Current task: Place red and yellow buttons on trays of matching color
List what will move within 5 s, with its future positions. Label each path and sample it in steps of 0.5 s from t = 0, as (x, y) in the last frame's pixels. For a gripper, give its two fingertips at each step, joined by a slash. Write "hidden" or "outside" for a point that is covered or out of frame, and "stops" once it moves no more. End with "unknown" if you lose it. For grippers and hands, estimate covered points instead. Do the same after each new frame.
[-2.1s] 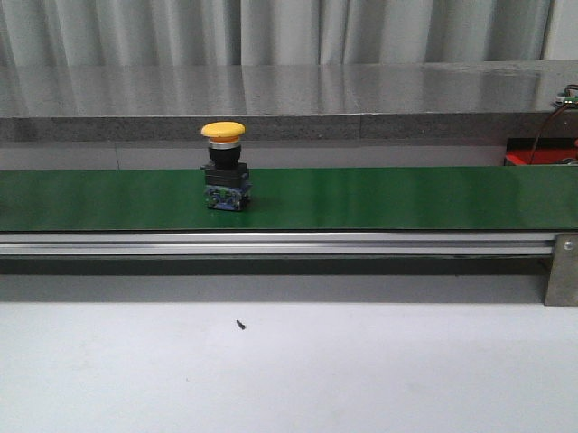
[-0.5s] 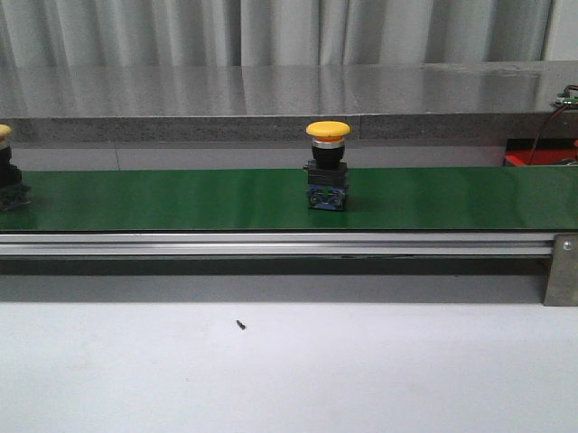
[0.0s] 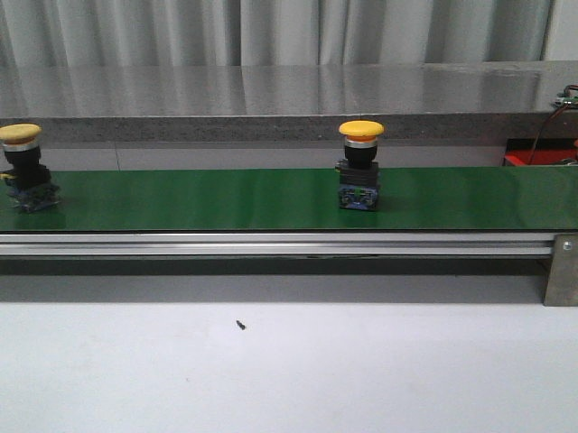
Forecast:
yellow push button: (360, 165) (393, 164) (427, 164) (461, 164) (494, 163) (550, 128) hidden hidden hidden hidden hidden
yellow push button: (28, 169) (57, 168) (88, 168) (120, 167) (152, 167) (182, 167) (213, 167) (245, 166) (277, 166) (309, 166) (341, 166)
robot's right gripper: outside outside outside (475, 120)/(533, 121) (476, 158)/(514, 157) (535, 121)/(568, 122) outside outside outside outside outside

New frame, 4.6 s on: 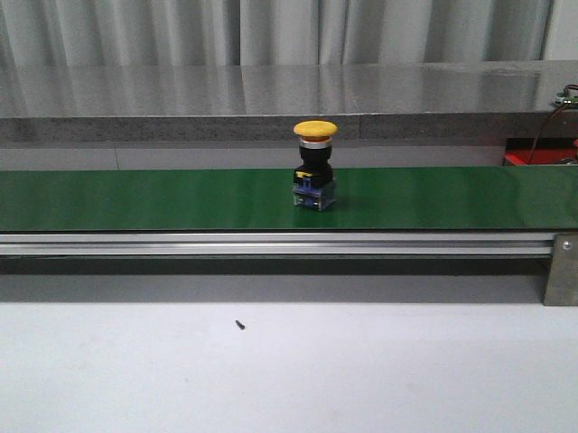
yellow push button: (315, 166) (347, 166) (379, 165) (413, 165) (446, 165) (472, 165) hidden hidden hidden hidden hidden
robot's right gripper: outside outside (487, 114)/(534, 112) (427, 124)/(469, 121) (427, 152)/(456, 150) (486, 130)/(517, 129) outside outside outside outside outside

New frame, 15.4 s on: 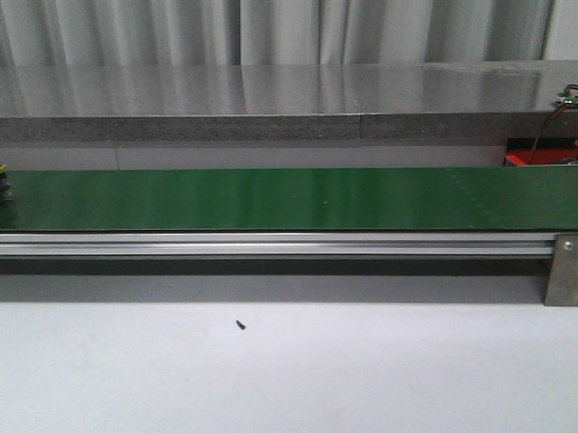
yellow push button: (3, 182) (15, 169) (39, 167) (65, 167) (95, 167) (129, 166) (165, 166) (202, 166) (236, 165) (268, 165) (301, 165)

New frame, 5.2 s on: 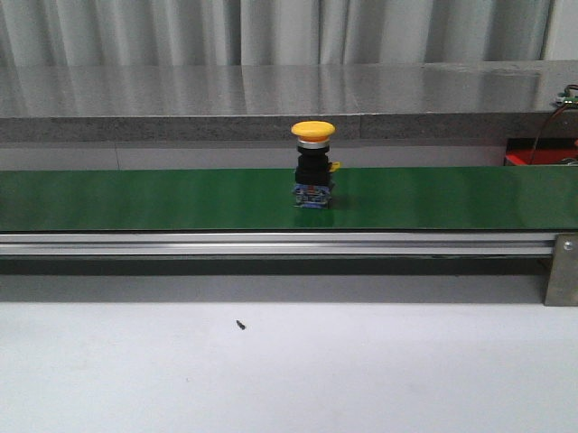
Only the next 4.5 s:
yellow push button: (314, 165) (348, 164) (382, 164) (418, 164) (453, 163) (490, 163) hidden hidden hidden hidden
yellow push button: hidden (3, 182) (11, 170) (38, 167) (68, 166) (100, 165) (133, 165) (165, 165) (197, 165) (231, 164)
robot's right gripper: outside outside outside outside outside (566, 94)/outside (500, 139)/(555, 141) (529, 162)/(560, 162) outside outside

